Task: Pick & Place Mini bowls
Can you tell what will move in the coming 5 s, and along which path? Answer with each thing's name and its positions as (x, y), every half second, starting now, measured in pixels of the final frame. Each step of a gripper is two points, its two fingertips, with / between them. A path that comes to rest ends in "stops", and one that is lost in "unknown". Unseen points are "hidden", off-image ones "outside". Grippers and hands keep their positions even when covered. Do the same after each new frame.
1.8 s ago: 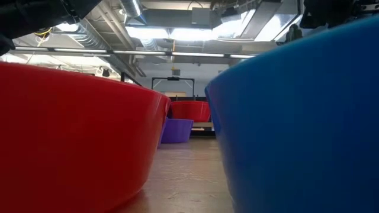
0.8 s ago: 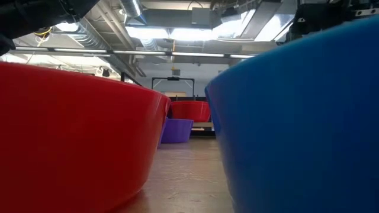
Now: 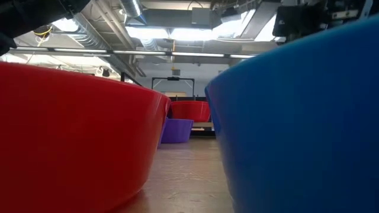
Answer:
robot's left gripper: outside (126, 8)/(126, 8) (138, 53)/(138, 53) (111, 90)/(97, 89) (107, 100)/(86, 102) (110, 104)/(91, 107) (110, 104)/(91, 107) (108, 110)/(89, 114) (111, 124)/(91, 129) (109, 134)/(90, 140) (90, 136)/(90, 136)
robot's right gripper: (278, 8)/(278, 8) outside (273, 8)/(273, 8) outside (274, 5)/(273, 6) (273, 8)/(273, 8) (274, 9)/(272, 9) stops

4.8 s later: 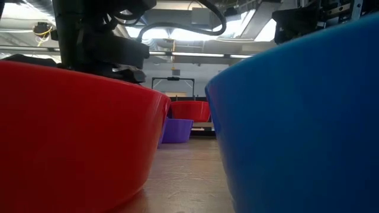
purple mini bowl: (143, 133) hidden (88, 56) (72, 83) (103, 56) (140, 33) (155, 75) (160, 93) stops
robot's left gripper: (102, 136)/(96, 138) (72, 118)/(71, 118) (69, 56)/(69, 55) (60, 84)/(60, 84) (104, 43)/(104, 43) (152, 34)/(152, 34) (161, 92)/(161, 92) (160, 97)/(160, 97) stops

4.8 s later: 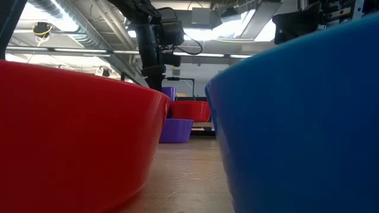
robot's left gripper: (159, 99)/(159, 99) (159, 99)/(159, 99) (161, 98)/(160, 99) (159, 88)/(157, 91) (146, 24)/(145, 24) (133, 31)/(133, 31) (130, 47)/(130, 47) (129, 52)/(129, 52) (129, 57)/(129, 57) stops
robot's right gripper: (273, 15)/(272, 16) (273, 15)/(272, 16) (273, 15)/(272, 16) (273, 15)/(272, 16) (274, 16)/(272, 16) (274, 16)/(272, 16) (273, 16)/(272, 16) (273, 16)/(272, 16) (273, 17)/(272, 17) (269, 21)/(268, 21) (268, 23)/(267, 23)

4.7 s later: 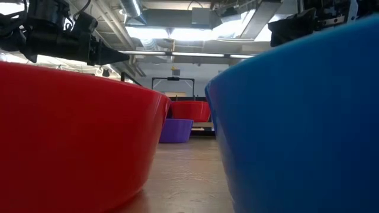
robot's right gripper: (268, 22)/(267, 23) (268, 23)/(267, 23) (268, 23)/(267, 23) (267, 24)/(266, 24) (264, 27)/(263, 27) (260, 30)/(259, 30) stops

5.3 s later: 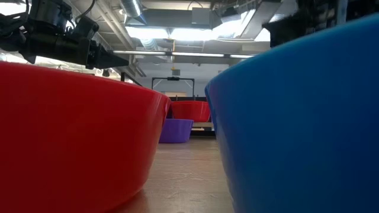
blue mini bowl: hidden hidden hidden hidden hidden hidden hidden (338, 16) (324, 10) (290, 9) (229, 20)
robot's right gripper: (263, 22)/(262, 22) (293, 3)/(291, 5) (377, 25)/(349, 43) outside outside outside outside/(377, 90) (296, 23)/(296, 23) (303, 43)/(303, 44) (270, 6)/(269, 7) (230, 22)/(230, 22)

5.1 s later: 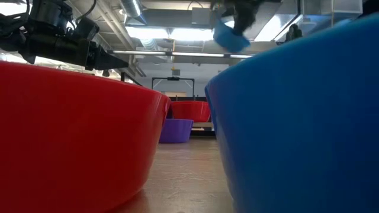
robot's right gripper: (230, 40)/(230, 40) (230, 87)/(230, 87) (234, 103)/(234, 103) (235, 106)/(235, 106) (226, 84)/(228, 84) outside outside (286, 11)/(286, 11) (287, 32)/(287, 33) (287, 34)/(287, 34) (287, 36)/(286, 36)

